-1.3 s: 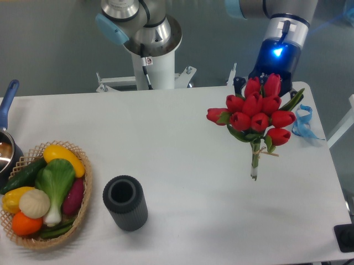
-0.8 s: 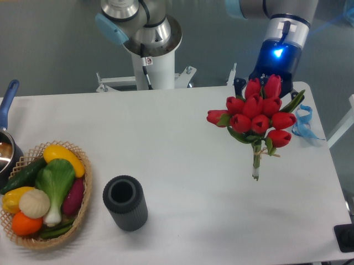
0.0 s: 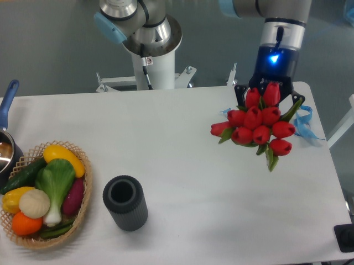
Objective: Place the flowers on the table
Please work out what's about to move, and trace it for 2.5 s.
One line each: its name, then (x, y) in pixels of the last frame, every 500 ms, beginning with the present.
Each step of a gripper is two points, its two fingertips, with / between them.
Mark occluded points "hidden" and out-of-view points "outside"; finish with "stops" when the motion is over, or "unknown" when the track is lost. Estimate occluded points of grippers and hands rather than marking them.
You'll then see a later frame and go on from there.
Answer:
red tulip bouquet: (259, 124) (241, 141) (228, 152) (223, 163) (218, 175) (216, 183)
gripper: (268, 139)/(251, 136) (257, 144)/(243, 141) (245, 147)/(234, 142) (230, 166)/(221, 159) (226, 175)/(217, 167) (243, 177)/(219, 159)

